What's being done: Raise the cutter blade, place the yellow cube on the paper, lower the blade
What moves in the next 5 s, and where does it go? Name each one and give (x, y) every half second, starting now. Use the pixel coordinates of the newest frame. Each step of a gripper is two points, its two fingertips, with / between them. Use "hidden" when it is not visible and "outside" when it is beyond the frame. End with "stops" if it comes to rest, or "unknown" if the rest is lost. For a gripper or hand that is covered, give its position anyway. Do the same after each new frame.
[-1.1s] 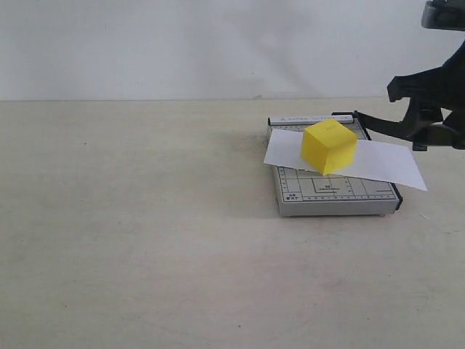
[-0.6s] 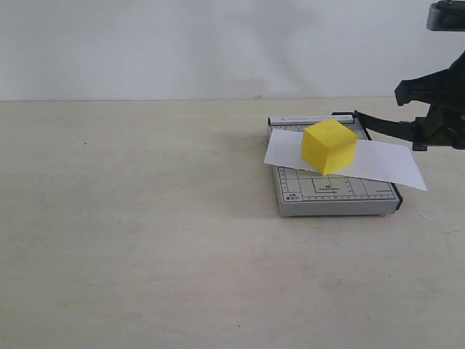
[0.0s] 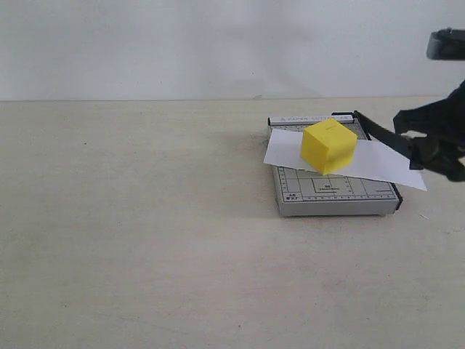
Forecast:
black cutter blade arm with handle: (414, 149) (408, 174) (406, 181) (404, 185) stops
black robot gripper: (423, 163)/(447, 161) (416, 201)/(440, 197) (413, 210)/(437, 207) (410, 216)/(435, 214) (408, 238)/(439, 236) outside outside outside outside outside outside

